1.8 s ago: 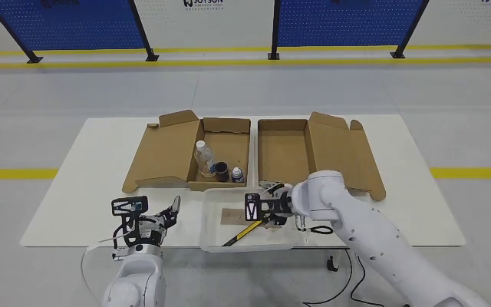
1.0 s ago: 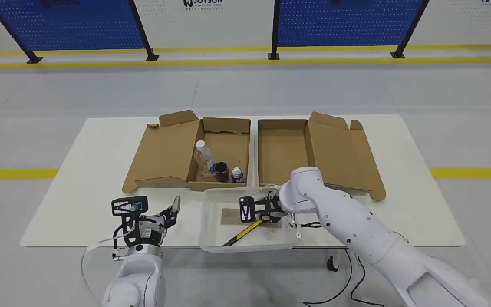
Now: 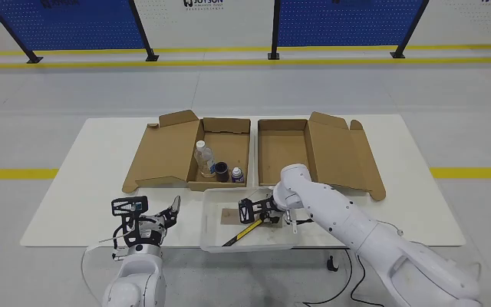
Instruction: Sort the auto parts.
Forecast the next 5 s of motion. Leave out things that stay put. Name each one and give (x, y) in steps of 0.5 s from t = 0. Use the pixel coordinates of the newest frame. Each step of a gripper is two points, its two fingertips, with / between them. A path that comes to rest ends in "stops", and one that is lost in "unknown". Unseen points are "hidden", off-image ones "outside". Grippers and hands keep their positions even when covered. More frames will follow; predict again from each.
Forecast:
yellow and black hammer: (252, 226) (248, 223) (243, 220) (243, 217) (243, 215) (244, 212) (243, 213) (239, 212) (236, 210) (233, 213) (231, 213)
translucent plastic tray: (249, 219) (249, 218) (248, 218) (247, 218) (247, 217) (246, 217) (246, 218) (242, 217) (239, 217) (236, 218) (235, 219)
robot's right gripper: (267, 222)/(264, 204) (265, 220)/(263, 208) (258, 220)/(257, 210) (254, 211)/(254, 211) (257, 218)/(257, 203) (259, 220)/(259, 204) (259, 220)/(259, 207) (255, 216)/(255, 207) (250, 214)/(251, 204) (245, 215)/(246, 205) (245, 215)/(247, 206)

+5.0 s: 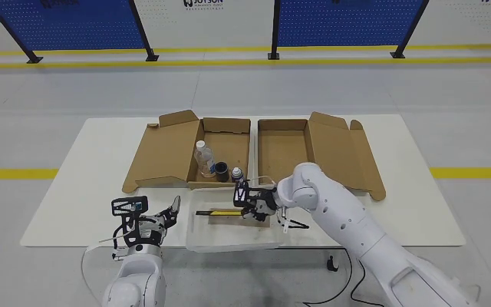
yellow and black hammer: (231, 213) (226, 200) (221, 188) (217, 177) (223, 162) (249, 137) (278, 132) (290, 141) (292, 158) stops
robot's right gripper: (245, 215)/(247, 206) (240, 214)/(242, 205) (236, 205)/(239, 197) (233, 188)/(235, 182) (234, 182)/(237, 176) (256, 145)/(262, 141) (288, 141)/(296, 141) (294, 149)/(302, 149) (282, 150)/(311, 149) (290, 127)/(325, 123) (306, 153)/(343, 148)

